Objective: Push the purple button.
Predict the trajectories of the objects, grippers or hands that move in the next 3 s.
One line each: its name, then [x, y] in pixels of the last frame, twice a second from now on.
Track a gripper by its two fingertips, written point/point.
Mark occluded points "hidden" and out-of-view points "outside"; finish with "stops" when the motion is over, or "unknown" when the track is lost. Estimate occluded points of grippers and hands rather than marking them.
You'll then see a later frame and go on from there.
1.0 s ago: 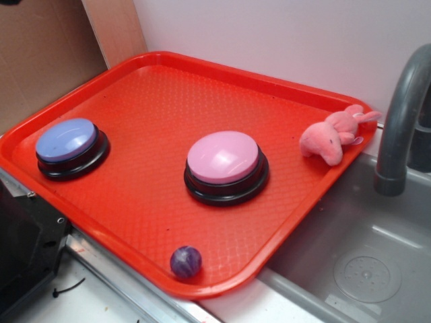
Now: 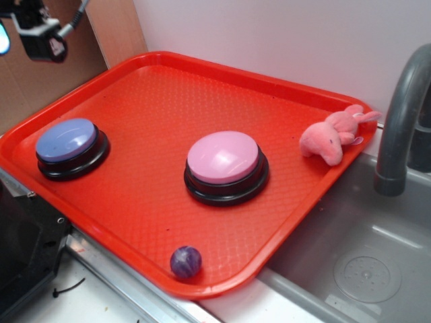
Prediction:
robot's right gripper: [10, 53]/[56, 60] [36, 98]/[78, 103] [50, 122]/[91, 127] [57, 125]/[97, 132] [45, 110]/[86, 115] [45, 102]/[85, 107] [36, 86]/[77, 89]

